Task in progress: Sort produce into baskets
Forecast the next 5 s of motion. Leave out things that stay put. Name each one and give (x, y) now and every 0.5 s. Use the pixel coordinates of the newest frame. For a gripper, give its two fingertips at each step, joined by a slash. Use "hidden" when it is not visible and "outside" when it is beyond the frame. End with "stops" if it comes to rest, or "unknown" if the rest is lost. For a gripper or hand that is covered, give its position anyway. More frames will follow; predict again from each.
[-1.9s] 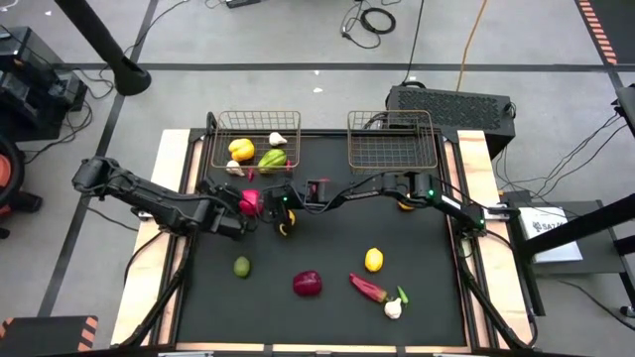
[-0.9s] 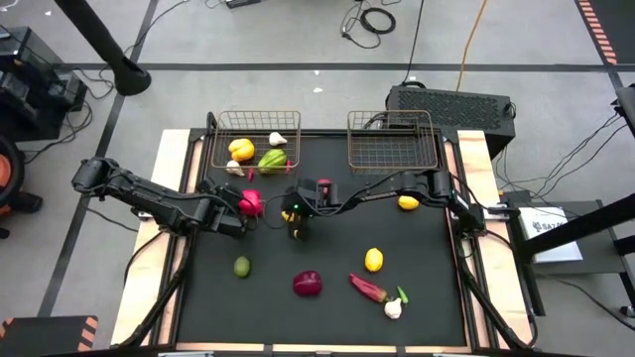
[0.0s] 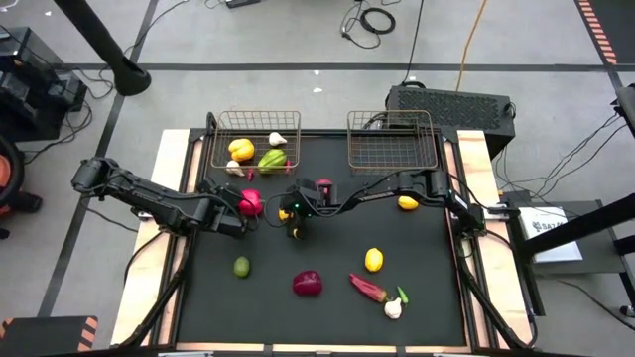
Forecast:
yellow lemon: (287, 214) (291, 216) (295, 226) (289, 223) hidden hidden hidden hidden (367, 124) (365, 138) hidden
right gripper: (283, 205)/(284, 224) (287, 206)/(288, 224) (296, 195)/(298, 219) (290, 209)/(293, 239) (286, 212)/(289, 239) (287, 215)/(290, 235) (290, 214)/(293, 229) (322, 180)/(325, 196) (360, 127)/(356, 143) (366, 123)/(361, 143) (358, 140)/(354, 165)

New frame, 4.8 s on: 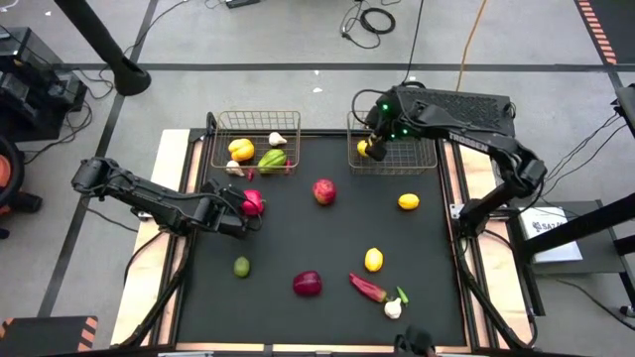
red bell pepper: (250, 202) (251, 202) (251, 202) (251, 202) (252, 202) (252, 202) (252, 202) (254, 203) (262, 194) (275, 152) (280, 121)
yellow lemon: (364, 148) hidden (359, 161) (358, 161) (358, 161) (358, 161) (358, 161) (358, 161) (358, 161) hidden (358, 161)
left gripper: (246, 193)/(253, 211) (247, 193)/(254, 211) (247, 193)/(254, 211) (247, 193)/(254, 211) (248, 193)/(254, 211) (248, 193)/(254, 211) (248, 193)/(254, 211) (249, 190)/(258, 217) (247, 191)/(260, 223) (241, 196)/(255, 225) (240, 197)/(253, 227)
right gripper: (365, 129)/(360, 152) (337, 166)/(336, 192) (287, 195)/(289, 223) (258, 191)/(259, 220) (253, 192)/(255, 218) (252, 192)/(254, 215) (252, 193)/(254, 214) (254, 194)/(256, 214) (263, 184)/(264, 204) (277, 143)/(277, 163) (285, 113)/(281, 130)

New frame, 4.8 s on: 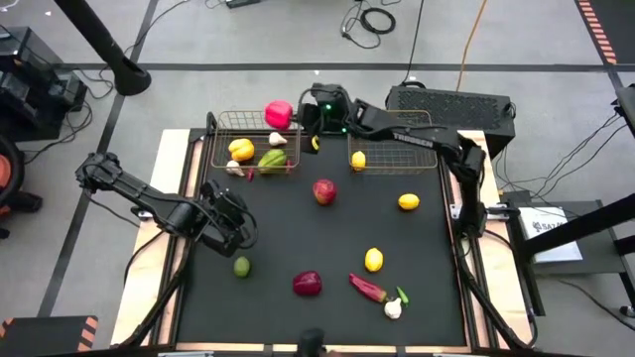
red bell pepper: (279, 114) (281, 132) (280, 139) (281, 142) stops
small green chili: (402, 295) (402, 295) (402, 295) (402, 295) (402, 295) (402, 295) (402, 295) (401, 294) (399, 293) (397, 289) (394, 277)
white garlic bulb: (277, 139) hidden (261, 142) stops
left gripper: (240, 197)/(253, 227) (240, 197)/(253, 227) (240, 198)/(253, 228) (241, 201)/(254, 230) (247, 206)/(259, 233) (257, 212)/(266, 233) (266, 217)/(272, 231) stops
right gripper: (284, 106)/(281, 124) (286, 122)/(282, 140) (288, 126)/(283, 152) (304, 156)/(300, 186) (349, 193)/(348, 222) (385, 228)/(387, 256) (400, 266)/(406, 292) (398, 285)/(408, 305) (397, 289)/(403, 300) (397, 287)/(400, 294) (394, 275)/(397, 282)

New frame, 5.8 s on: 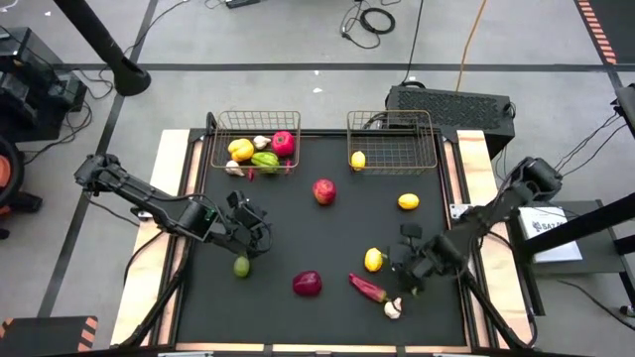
small green chili: (388, 258) (339, 192) (279, 137) (271, 133) (268, 151) stops
left gripper: (266, 211)/(272, 225) (264, 205)/(270, 219) (247, 190)/(253, 203) (245, 194)/(251, 206) (245, 194)/(251, 206) (247, 195)/(253, 207) (255, 198)/(261, 210) (275, 208)/(281, 221) (285, 214)/(292, 226) (290, 222)/(297, 235) (294, 232)/(301, 247)
right gripper: (388, 255)/(391, 262) (341, 189)/(342, 197) (284, 134)/(283, 142) (275, 130)/(273, 138) (277, 123)/(273, 145) (313, 155)/(312, 178) (343, 193)/(344, 215) (351, 204)/(353, 226) (355, 206)/(357, 228) (357, 208)/(359, 230) (358, 211)/(360, 232)

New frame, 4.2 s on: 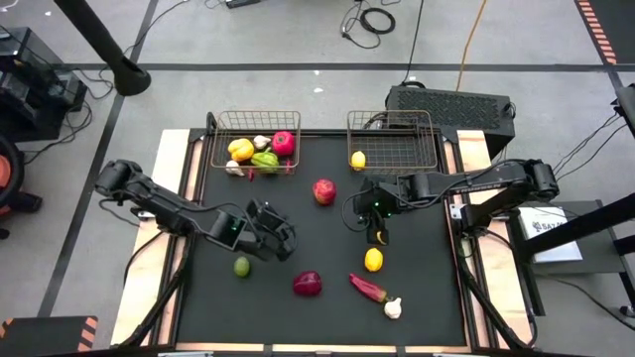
long red pepper: (369, 289) (369, 289) (369, 289) (369, 289) (369, 289) (369, 289) (369, 289) (369, 289) (369, 289) (367, 289) (357, 278)
left gripper: (288, 216)/(295, 228) (292, 226)/(298, 240) (296, 236)/(302, 251) (300, 246)/(306, 263) (296, 250)/(302, 266) stops
right gripper: (356, 206)/(358, 228) (358, 209)/(360, 231) (359, 212)/(361, 233) (360, 214)/(362, 236) (363, 235)/(370, 256) (373, 254)/(381, 274) (376, 270)/(384, 290) (376, 282)/(379, 303) (375, 285)/(373, 302) (374, 285)/(371, 299) (364, 274)/(361, 287)

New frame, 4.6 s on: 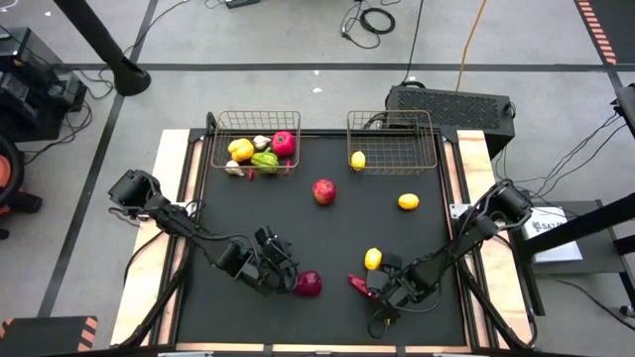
long red pepper: (367, 289) (355, 275) (342, 262) (328, 238) (304, 170) (280, 102) (267, 127) (267, 138) (270, 149) stops
left gripper: (294, 255)/(300, 268) (291, 251)/(298, 267) (289, 248)/(296, 266) (286, 244)/(294, 264) (280, 237)/(289, 258) (275, 231)/(285, 252) (270, 238)/(280, 258) (268, 236)/(278, 257) (265, 232)/(274, 253) (259, 220)/(269, 242) (257, 213)/(268, 235)
right gripper: (374, 286)/(370, 298) (361, 271)/(359, 285) (348, 257)/(347, 271) (333, 232)/(333, 246) (309, 164)/(309, 178) (286, 95)/(284, 110) (273, 120)/(270, 135) (273, 127)/(269, 146) (282, 126)/(277, 152) (314, 130)/(310, 157) (355, 176)/(355, 203)

